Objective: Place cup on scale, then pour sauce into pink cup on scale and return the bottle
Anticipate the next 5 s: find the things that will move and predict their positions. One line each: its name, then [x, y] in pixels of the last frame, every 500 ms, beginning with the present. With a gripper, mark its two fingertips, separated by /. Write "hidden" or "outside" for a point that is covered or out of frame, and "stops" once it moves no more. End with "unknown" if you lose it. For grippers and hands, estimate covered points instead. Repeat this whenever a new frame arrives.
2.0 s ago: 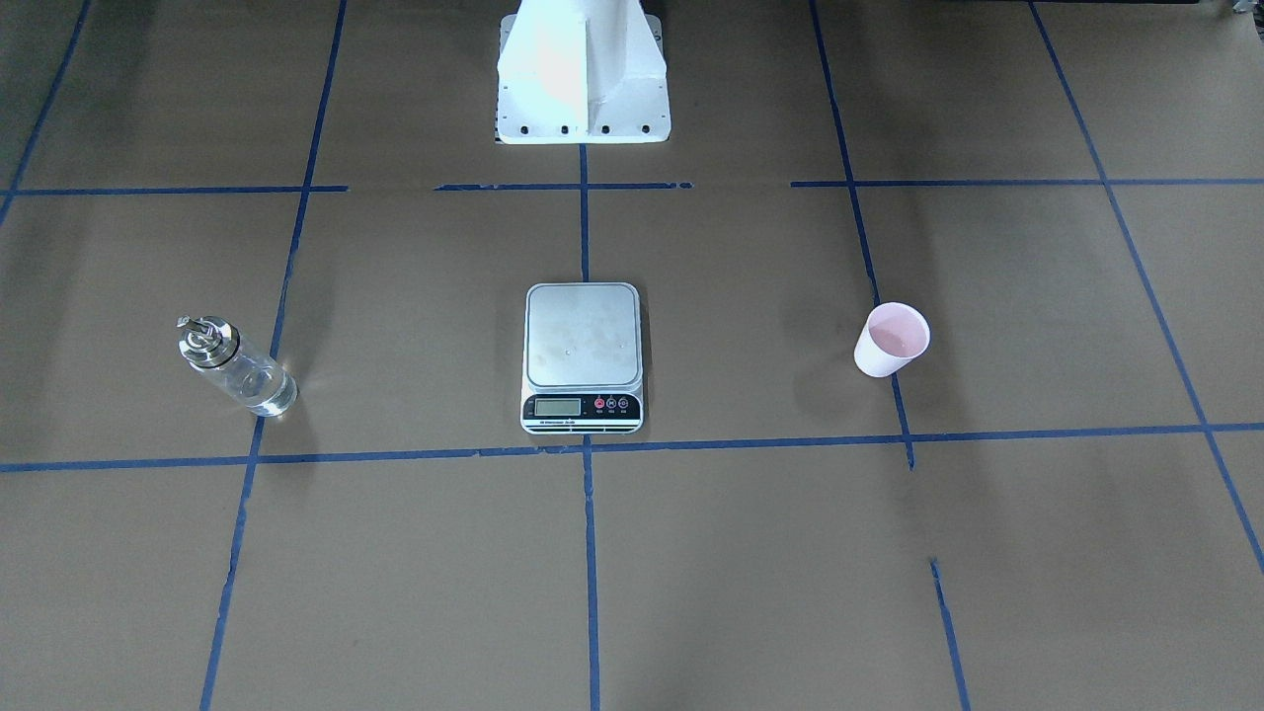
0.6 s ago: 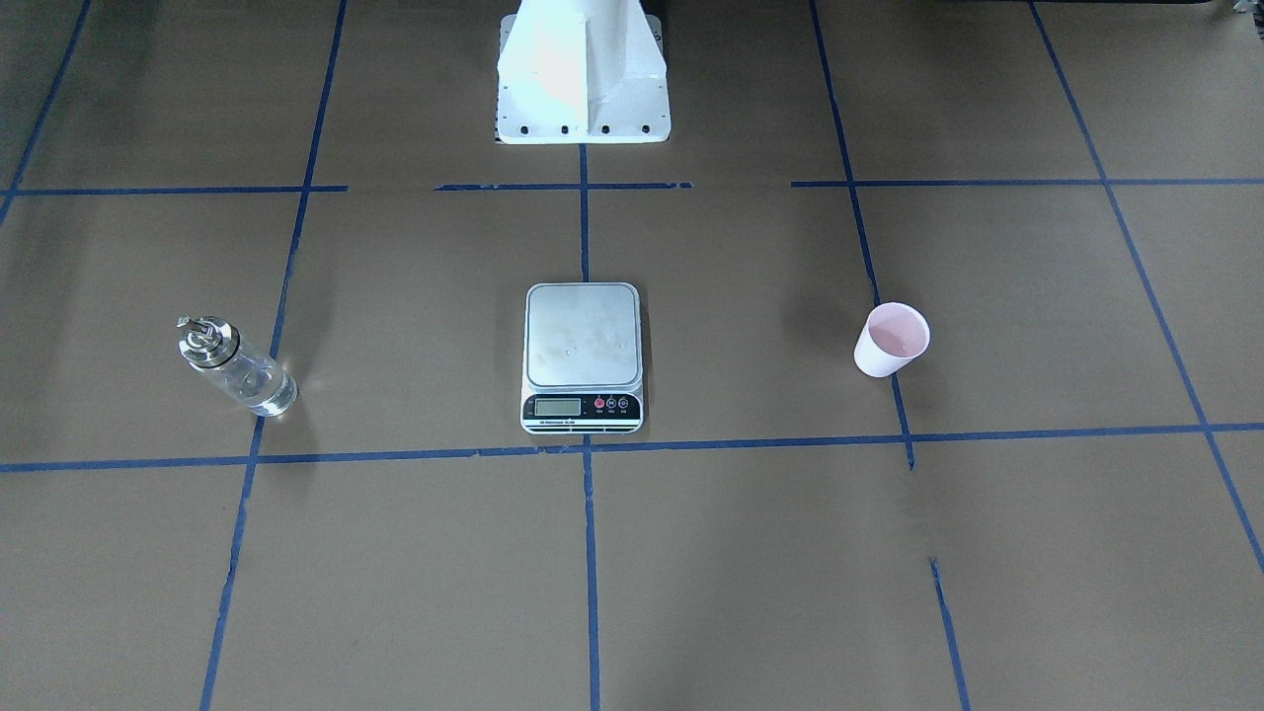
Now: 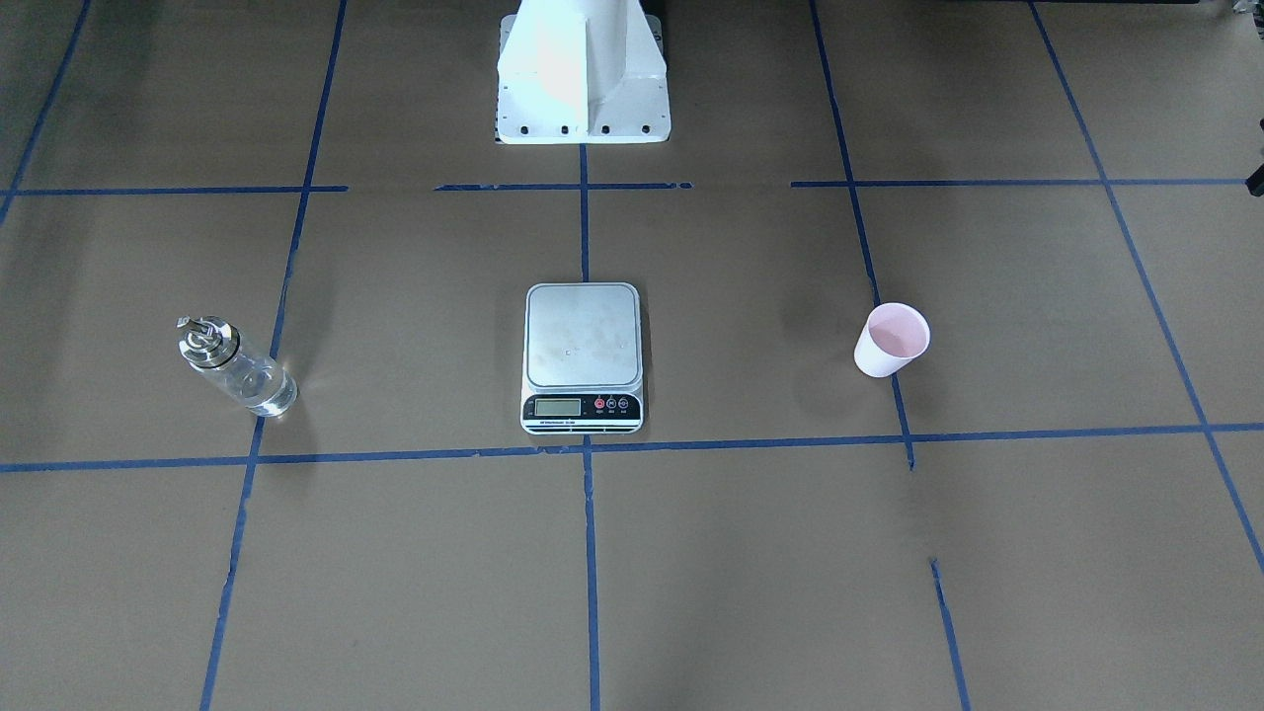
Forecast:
pink cup: [891, 340] [891, 340] [891, 340] [891, 340] [891, 340] [891, 340] [891, 340] [891, 340] [891, 340] [889, 338] [870, 309]
robot's left gripper: outside/[1258, 205] [1165, 241]/[1084, 222] [1059, 273]/[987, 271] [989, 311]/[921, 316] [965, 338]/[899, 344] [964, 341]/[899, 347] [954, 338]/[889, 344] [951, 340]/[890, 346] [937, 345]/[899, 349] [924, 346]/[901, 348] [915, 344]/[901, 345]

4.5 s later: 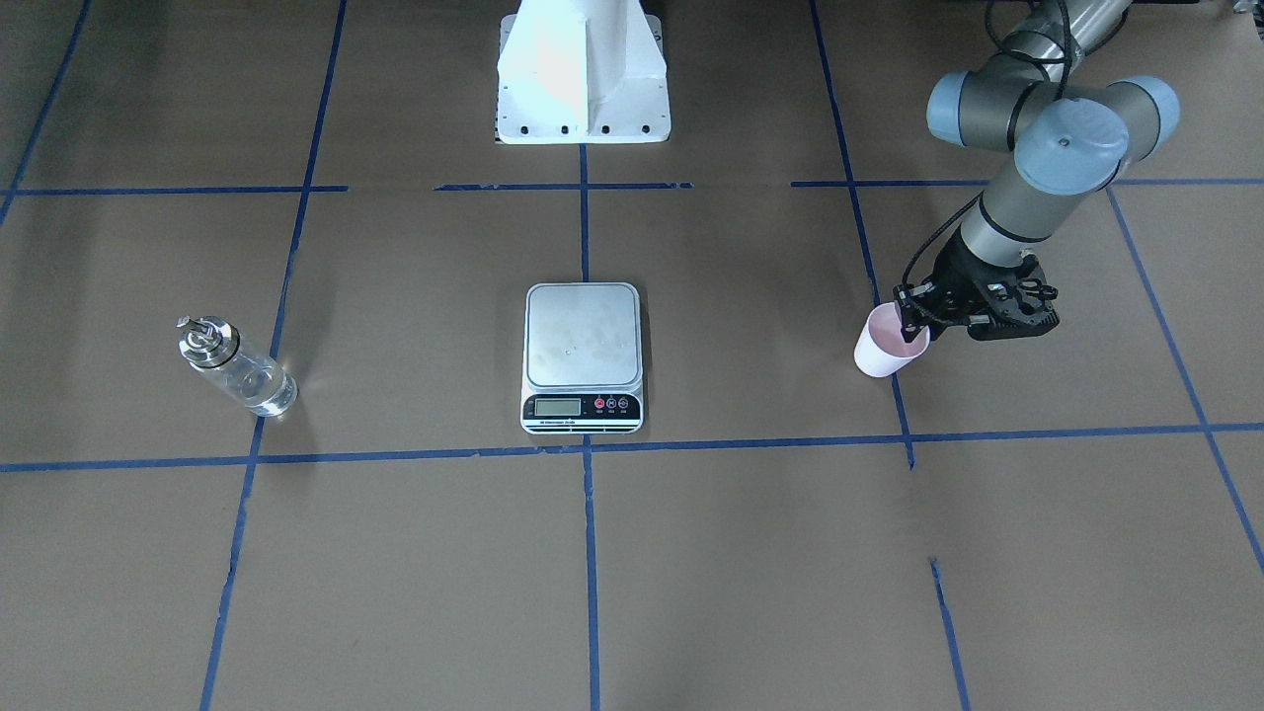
pink cup: [891, 340] [872, 311] [853, 283] [816, 263] [715, 275] [613, 287] [581, 298] [580, 309] stops
robot's left gripper: [924, 347]/[901, 349] [916, 344]/[901, 346] [904, 321]/[902, 321] [848, 258]/[845, 259] [726, 239]/[723, 240] [615, 275]/[613, 275] [595, 304]/[593, 304] [595, 317]/[593, 318] [601, 315]/[588, 319] [623, 287]/[561, 304] [675, 263]/[596, 279]

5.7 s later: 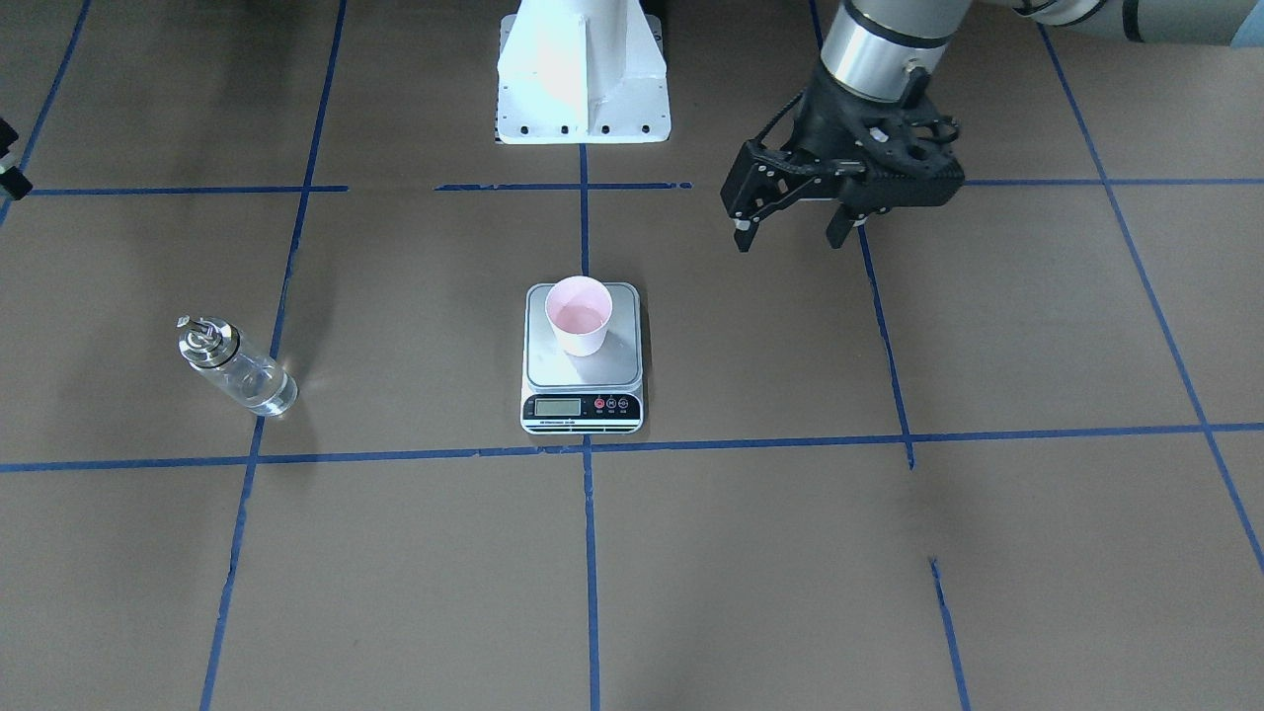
robot's left gripper: [818, 256]/[731, 259] [950, 272]/[855, 272] [1014, 279]/[915, 279] [1130, 289]/[1025, 277] outside/[1242, 302] outside outside outside stops
robot's right gripper: [28, 200]/outside [141, 193]/[59, 191] [225, 195]/[148, 195] [249, 223]/[172, 225] [238, 249]/[164, 254] [264, 263]/[188, 269] [278, 270]/[201, 276] [271, 301]/[190, 304] [276, 336]/[195, 337] [271, 353]/[191, 355] [284, 356]/[204, 359]

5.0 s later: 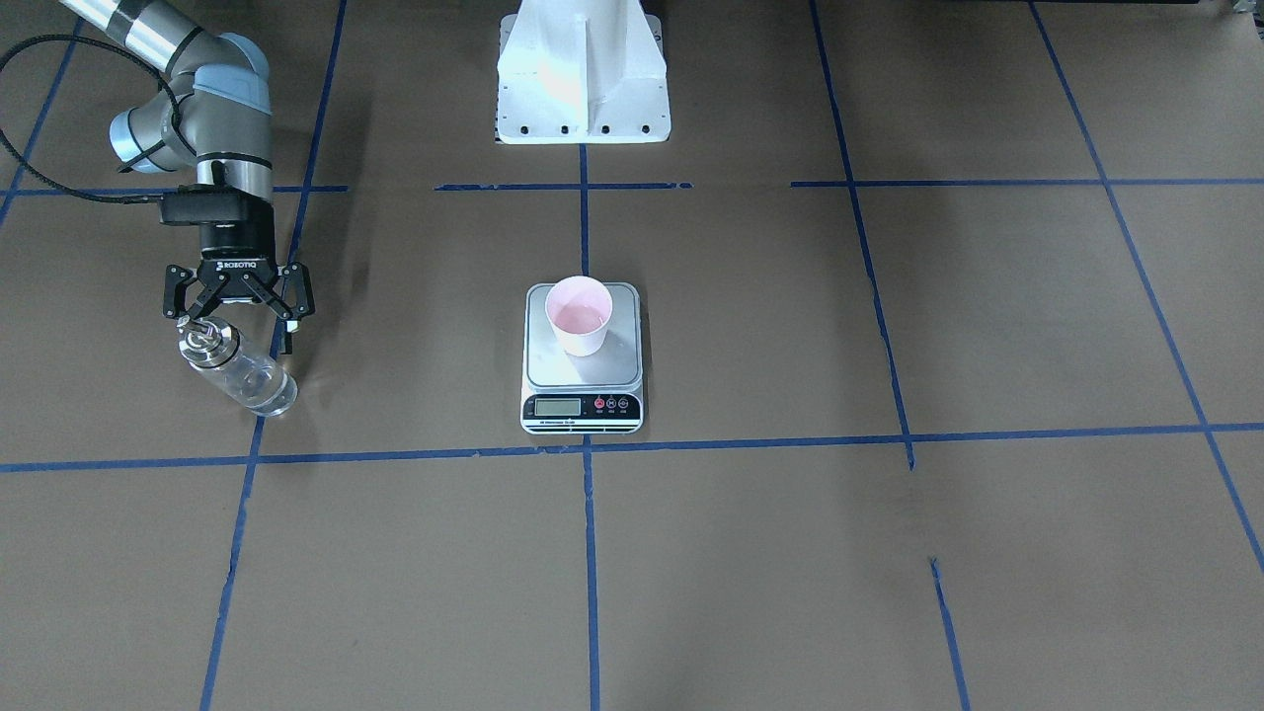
clear glass bottle with metal spout: [241, 369] [240, 369] [239, 369] [241, 369] [245, 369] [245, 369] [236, 364] [201, 337] [196, 327] [196, 317] [251, 304]
robot's right gripper: [284, 356]/[204, 359] [288, 365]/[208, 368] [281, 374]/[201, 377] [292, 385]/[212, 388] [291, 388]/[213, 391] [281, 393]/[224, 396] [272, 391]/[213, 397] [243, 366]/[176, 375] [237, 356]/[164, 365] [231, 354]/[156, 356] [248, 360]/[177, 353]

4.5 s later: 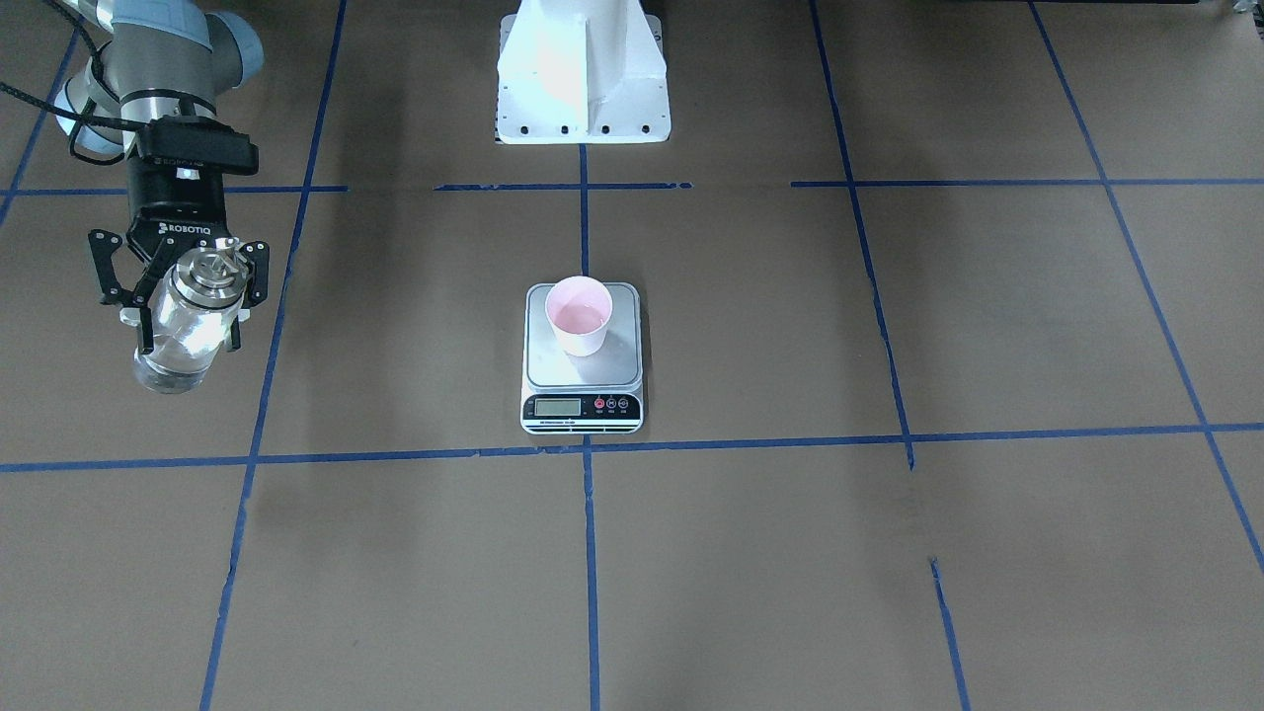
clear glass bottle with metal spout: [192, 318] [248, 305] [303, 292] [352, 285] [370, 297] [389, 308] [404, 308] [411, 308] [413, 307] [413, 302] [417, 296]
robot's right gripper: [232, 354]/[157, 356] [243, 360]/[172, 354] [324, 335]/[266, 322] [377, 323]/[327, 307] [405, 344]/[363, 326] [406, 349]/[370, 329] [412, 345]/[383, 322] [418, 345]/[394, 318] [416, 343]/[399, 314] [415, 339]/[402, 308] [418, 332]/[406, 301]

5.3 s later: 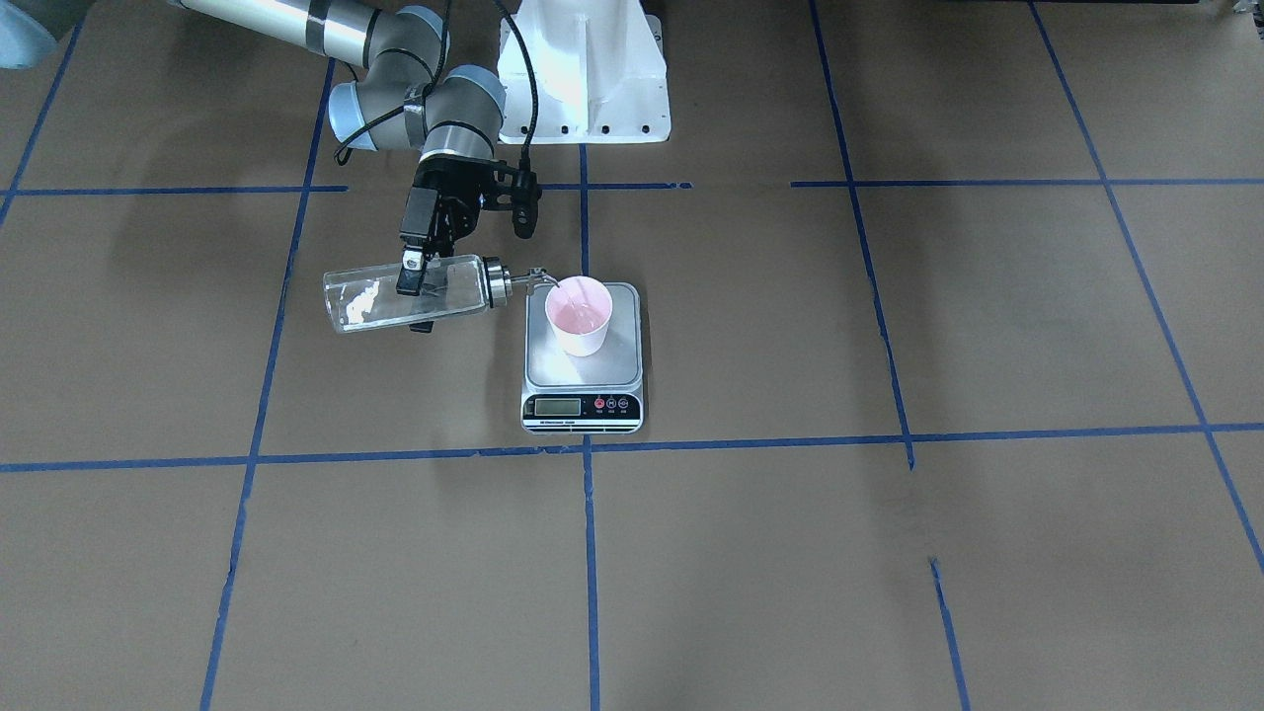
clear glass bottle with metal spout: [419, 292] [418, 290] [417, 288] [417, 288] [417, 288] [418, 288] [422, 285] [430, 281] [438, 277] stops
robot's right gripper: [419, 331]/[408, 299] [418, 329]/[409, 296] [416, 328]/[408, 295] [417, 327]/[409, 294] [416, 327]/[408, 294] [417, 327]/[409, 293] [422, 324]/[412, 290] [437, 318]/[426, 284] [442, 316]/[428, 281] [449, 313]/[426, 281] [457, 304]/[418, 275]

